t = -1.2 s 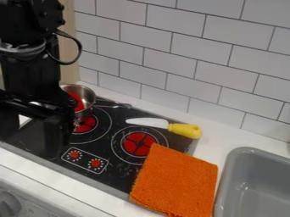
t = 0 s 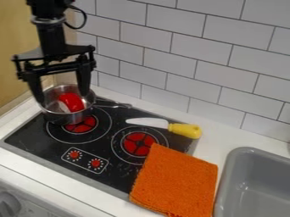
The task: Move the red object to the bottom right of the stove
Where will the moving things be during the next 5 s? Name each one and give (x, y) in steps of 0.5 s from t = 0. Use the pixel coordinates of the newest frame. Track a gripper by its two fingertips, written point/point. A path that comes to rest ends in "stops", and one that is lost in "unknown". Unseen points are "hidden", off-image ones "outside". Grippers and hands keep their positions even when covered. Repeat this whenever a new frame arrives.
red and white toy sushi: (70, 103) (70, 103) (70, 103) (71, 103) (72, 103) (72, 102) (69, 86) (68, 102) (86, 143) (104, 167) (107, 176)
black robot gripper: (42, 105)/(84, 96) (49, 105)/(85, 95) (56, 106)/(85, 95) (58, 112)/(86, 100) (59, 114)/(85, 103) (61, 111)/(81, 101) (56, 94)/(78, 85) (53, 111)/(78, 99) (69, 155)/(96, 140) (87, 180)/(116, 164) (91, 190)/(122, 173)

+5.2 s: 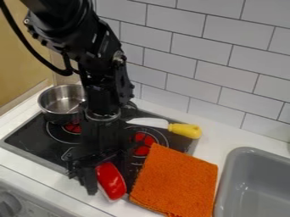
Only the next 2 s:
black robot gripper: (92, 194)/(124, 177) (88, 164)/(126, 150) (81, 135)/(123, 130) (87, 123)/(129, 132) (117, 100)/(157, 114)

